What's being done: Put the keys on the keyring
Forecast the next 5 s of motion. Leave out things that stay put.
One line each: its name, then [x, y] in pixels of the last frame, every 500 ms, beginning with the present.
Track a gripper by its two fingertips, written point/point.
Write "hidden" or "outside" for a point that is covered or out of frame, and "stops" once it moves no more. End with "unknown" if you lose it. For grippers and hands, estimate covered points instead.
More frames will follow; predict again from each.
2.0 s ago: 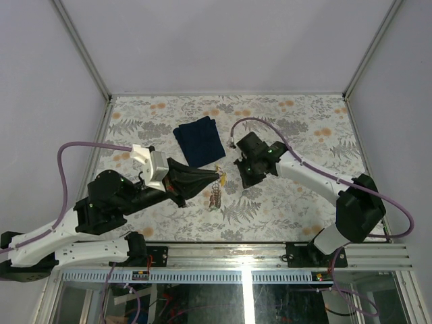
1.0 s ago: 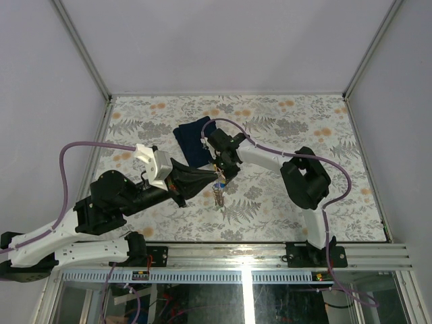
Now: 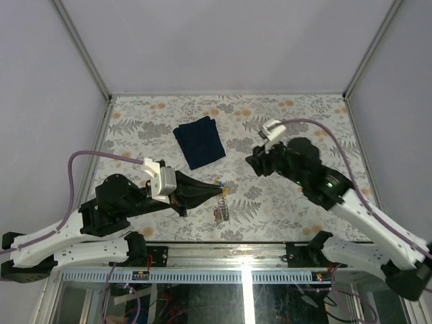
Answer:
large keyring with small rings and tags: [222, 205] [227, 209] [233, 211] [237, 206] [234, 207] [231, 207] [233, 207] [232, 208] [238, 202] [237, 203] [241, 201]
robot's left gripper: [224, 190]/[224, 190] [239, 197]/[239, 197] [239, 196]/[239, 196] [239, 192]/[239, 192] [239, 190]/[239, 190] stops
robot's right gripper: [246, 159]/[254, 152] [250, 182]/[254, 167] [245, 195]/[244, 181] [244, 195]/[242, 182] [239, 193]/[238, 183] [238, 193]/[237, 187] [238, 192]/[238, 190] [239, 190]/[239, 190] [244, 189]/[244, 189] [244, 189]/[244, 189] [245, 193]/[245, 183]

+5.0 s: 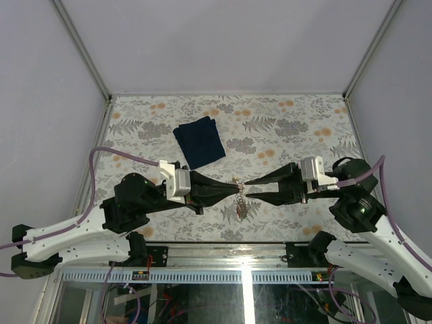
large keyring with small rings and tags: [241, 201] [235, 206] [238, 205] [240, 203] [240, 197] [251, 197] [254, 193] [257, 198] [261, 200] [260, 199] [255, 201]
robot's left gripper: [241, 189]/[241, 189] [240, 190]/[240, 190] [241, 191]/[241, 191] [241, 190]/[242, 192] [229, 181]/[231, 191] [225, 170]/[231, 178] [222, 173]/[230, 177] [223, 185]/[231, 187] [224, 185]/[230, 185] [222, 183]/[228, 183] [225, 182]/[226, 182]
robot's right gripper: [245, 193]/[245, 183] [243, 191]/[242, 181] [240, 190]/[240, 186] [240, 189]/[240, 189] [248, 182]/[248, 182] [251, 183]/[251, 183] [256, 182]/[256, 182] [265, 185]/[265, 185] stops

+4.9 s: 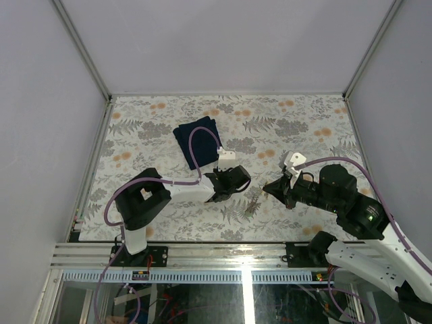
large keyring with small rings and tags: [255, 201] [255, 201] [255, 201] [242, 204] [232, 209] [231, 213] [231, 213] [229, 211] [230, 208] [232, 206] [234, 206]
key with blue tag: hidden hidden [229, 182] [225, 183] [224, 188] [226, 194] [228, 197] [227, 198] [227, 196] [229, 195] [231, 194]
robot's left gripper: [225, 182]/[226, 182] [225, 181]/[225, 181] [229, 171]/[229, 171] [225, 169]/[225, 169] [227, 181]/[227, 181] [228, 188]/[228, 188] [230, 191]/[230, 191] stops
robot's right gripper: [263, 187]/[263, 187] [263, 188]/[263, 188] [259, 189]/[259, 189] [241, 191]/[241, 191] [236, 197]/[236, 197] [234, 198]/[234, 198] [234, 198]/[234, 198] [233, 196]/[233, 196] [232, 193]/[232, 193] [234, 191]/[234, 191] [235, 190]/[235, 190]

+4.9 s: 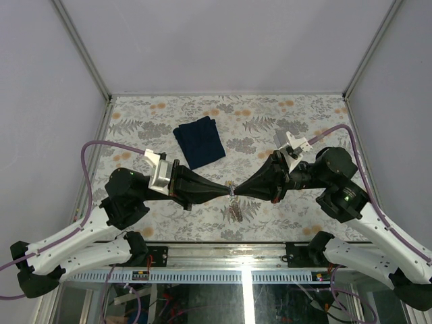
large keyring with small rings and tags: [234, 205] [233, 213] [234, 214] [236, 209] [237, 209] [237, 205] [234, 206] [232, 208] stops
key with blue tag: [231, 193] [229, 198] [230, 197] [230, 196] [228, 197] [227, 196] [225, 195] [223, 199] [229, 198] stops
robot's right gripper: [235, 190]/[235, 190] [235, 200]/[235, 200] [237, 200]/[237, 200] [239, 195]/[239, 195] [240, 192]/[240, 192] [238, 187]/[238, 187] [235, 188]/[235, 188] [235, 193]/[235, 193] stops

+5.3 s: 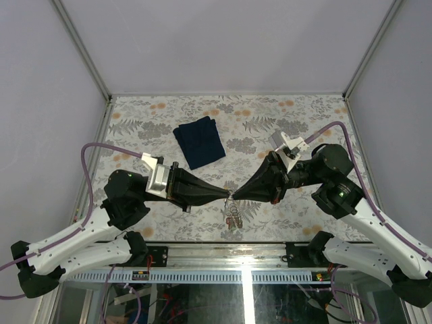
large keyring with small rings and tags: [232, 211] [233, 208] [235, 205] [235, 199] [236, 193] [240, 189] [239, 191] [238, 192] [237, 192] [236, 192] [234, 194]
key with blue tag: [227, 200] [228, 199] [228, 197] [230, 192] [231, 186] [235, 178] [236, 178] [237, 181] [239, 182] [238, 180] [234, 187]
robot's left gripper: [230, 193]/[230, 193] [230, 194]/[230, 194] [230, 194]/[230, 194] [231, 188]/[231, 188] [233, 184]/[233, 184] [233, 181]/[233, 187] [230, 172]/[231, 181] [238, 173]/[239, 179] [240, 177]/[240, 177] [238, 175]/[238, 175] [233, 183]/[233, 183]
robot's right gripper: [234, 195]/[234, 195] [234, 192]/[234, 192] [235, 187]/[235, 187] [237, 179]/[237, 179] [239, 173]/[239, 173] [246, 165]/[246, 165] [243, 175]/[243, 175] [242, 175]/[242, 175] [242, 175]/[242, 175] [252, 179]/[253, 171] [240, 186]/[241, 177]

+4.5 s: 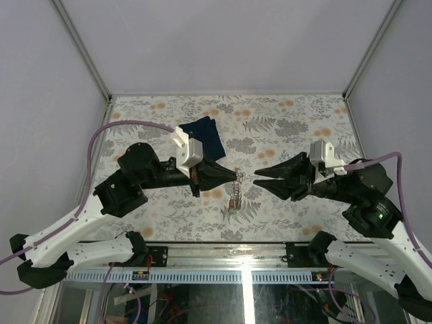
large keyring with small rings and tags: [236, 192] [234, 194] [231, 199] [227, 203] [233, 202] [235, 205] [235, 208] [237, 211] [238, 206] [238, 202] [237, 200]
key with blue tag: [238, 180] [234, 187] [230, 192] [228, 196] [231, 192] [232, 194] [233, 198] [235, 200] [234, 197] [236, 193] [238, 190]
robot's left gripper: [238, 175]/[238, 175] [233, 184]/[233, 184] [230, 190]/[230, 190] [230, 190]/[230, 190] [229, 188]/[229, 194] [228, 188]/[228, 196] [233, 194]/[232, 202] [235, 196]/[234, 199] [234, 196]/[234, 196] [235, 192]/[235, 192] [236, 188]/[235, 195]
robot's right gripper: [253, 179]/[254, 171] [240, 187]/[241, 178] [234, 190]/[234, 181] [231, 191]/[231, 189] [233, 190]/[233, 190] [238, 194]/[238, 194] [239, 196]/[239, 196] [239, 197]/[239, 197] [241, 192]/[241, 192] [241, 183]/[241, 183] [242, 182]/[242, 182]

